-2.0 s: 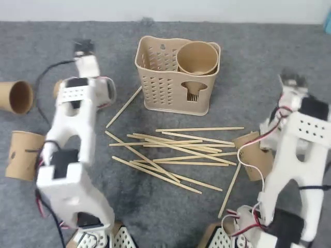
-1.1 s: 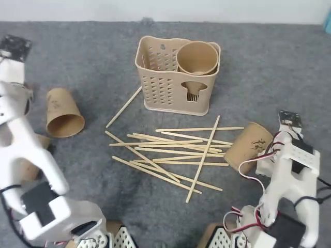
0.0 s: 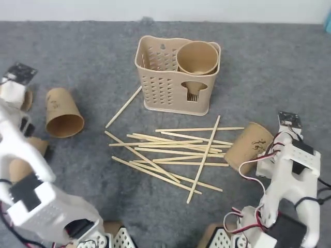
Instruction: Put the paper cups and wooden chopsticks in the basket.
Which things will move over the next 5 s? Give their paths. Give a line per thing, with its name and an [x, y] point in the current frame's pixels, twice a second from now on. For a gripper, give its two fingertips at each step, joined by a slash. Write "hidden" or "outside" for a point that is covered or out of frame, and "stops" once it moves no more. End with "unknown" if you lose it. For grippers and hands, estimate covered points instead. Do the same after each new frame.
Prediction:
brown paper cup: [28, 160] [21, 176] hidden hidden [6, 212] [8, 212] hidden hidden hidden hidden hidden
left gripper: [31, 135]/[10, 142] [25, 150]/[2, 158] [14, 184]/[1, 196] [8, 201]/[0, 222] [11, 196]/[0, 224] [15, 199]/[1, 225] [14, 206]/[3, 229] [17, 200]/[4, 224] [17, 203]/[4, 226] [16, 199]/[3, 223] [17, 188]/[1, 210]

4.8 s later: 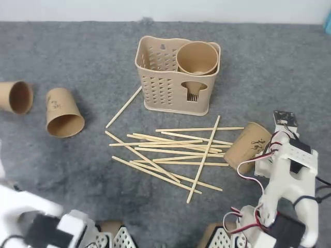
brown paper cup: hidden hidden [18, 110] [94, 33] [167, 23] [184, 48] [185, 46] [184, 47] [183, 49] [184, 51] [187, 50]
left gripper: [17, 194]/[2, 217] [17, 180]/[0, 199] [35, 115]/[13, 120] [110, 37]/[88, 35] [182, 37]/[163, 30] [198, 60]/[179, 50] [198, 58]/[180, 47] [196, 60]/[179, 48] [194, 61]/[178, 48] [194, 63]/[179, 50] [198, 57]/[176, 41]

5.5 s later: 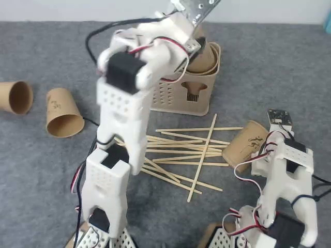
brown paper cup: [192, 48] [197, 61] stops
left gripper: [203, 39]/[168, 23] [175, 11]/[132, 6] [109, 0]/[67, 5] [73, 58]/[36, 65] [55, 106]/[28, 111] [62, 132]/[47, 123] [61, 128]/[49, 127] [61, 124]/[44, 120] [62, 119]/[46, 113] [60, 118]/[46, 113] [60, 117]/[50, 113]

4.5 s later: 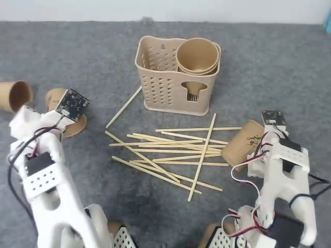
brown paper cup: [65, 113] [65, 113] [65, 107] [64, 94] [64, 79] [82, 49] [117, 14] [192, 23] [201, 38] [200, 44] [197, 57]
left gripper: [60, 118]/[46, 113] [60, 117]/[50, 113] [59, 104]/[52, 100] [59, 89]/[54, 87] [60, 78]/[54, 80] [74, 52]/[68, 56] [101, 18]/[95, 22] [172, 22]/[166, 24] [186, 36]/[179, 37] [187, 44]/[179, 44] [198, 30]/[167, 34]

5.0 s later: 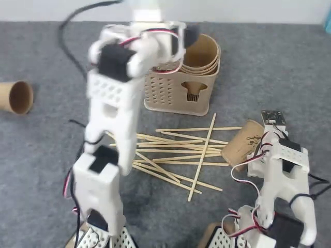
brown paper cup: [246, 146] [246, 146] [246, 146] [248, 146] [248, 146] [248, 146] [238, 155] [223, 173] [232, 171] [232, 169] [233, 156]
left gripper: [198, 30]/[167, 34] [91, 26]/[54, 39] [47, 94]/[23, 106] [70, 138]/[56, 147] [71, 139]/[59, 147] [66, 146]/[61, 148] stops
right gripper: [255, 157]/[260, 159] [255, 157]/[260, 159] [255, 157]/[260, 159] [283, 150]/[288, 152] [291, 130]/[297, 133] [268, 130]/[277, 133] [247, 149]/[259, 150] [242, 157]/[252, 156] [248, 160]/[260, 159] [242, 166]/[255, 165] [248, 153]/[253, 152]

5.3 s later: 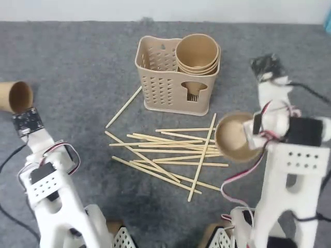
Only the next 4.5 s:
brown paper cup: [238, 137] [239, 87] [197, 57] [206, 48] stops
right gripper: [254, 133]/[260, 132] [259, 90]/[265, 89] [216, 47]/[223, 43] [224, 47]/[231, 45] [221, 50]/[233, 48] [227, 44]/[242, 42] [224, 66]/[238, 63] [218, 76]/[228, 75] [212, 86]/[218, 86] [213, 79]/[217, 78]

